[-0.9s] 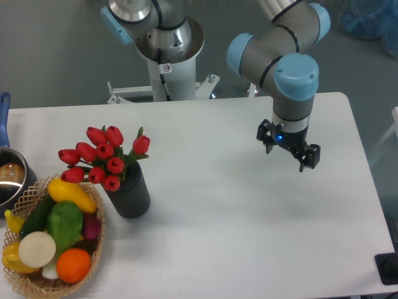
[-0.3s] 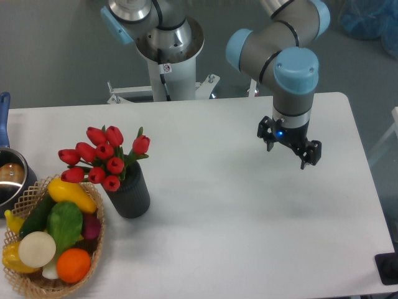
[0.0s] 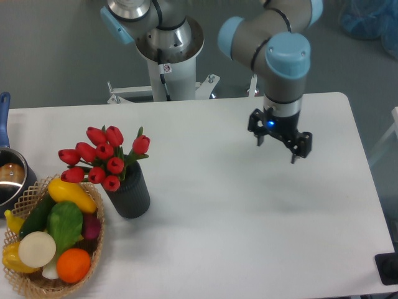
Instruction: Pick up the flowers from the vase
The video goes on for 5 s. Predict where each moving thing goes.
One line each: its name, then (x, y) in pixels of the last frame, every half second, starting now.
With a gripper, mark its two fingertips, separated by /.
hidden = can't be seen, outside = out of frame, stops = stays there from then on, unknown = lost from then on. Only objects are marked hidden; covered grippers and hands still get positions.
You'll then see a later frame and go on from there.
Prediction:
red tulip bouquet: (107, 161) (107, 161) (107, 161) (107, 161) (107, 161) (107, 161) (106, 161) (104, 162) (104, 165) (106, 160) (101, 140)
gripper: (293, 158)/(262, 143) (253, 161)/(222, 145) (214, 168)/(185, 148) (180, 169)/(154, 146) (166, 178)/(140, 153) (148, 178)/(123, 150) (127, 173)/(106, 142) (121, 173)/(104, 148) (121, 170)/(117, 164) (119, 163)/(115, 157) (110, 146)/(105, 140)

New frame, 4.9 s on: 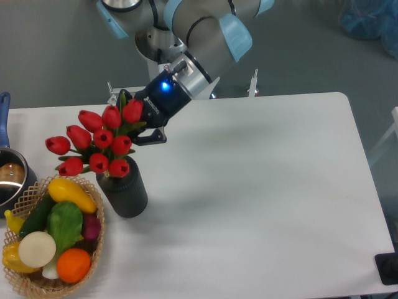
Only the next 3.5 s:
red tulip bouquet: (101, 141) (98, 131) (103, 116) (132, 107) (177, 103) (241, 107) (255, 141) (258, 175)
gripper: (112, 149)/(107, 142) (110, 140)/(104, 133) (114, 127)/(108, 120) (126, 119)/(120, 112) (196, 119)/(188, 114) (242, 116)/(235, 113) (265, 138)/(258, 136) (259, 166)/(253, 164)

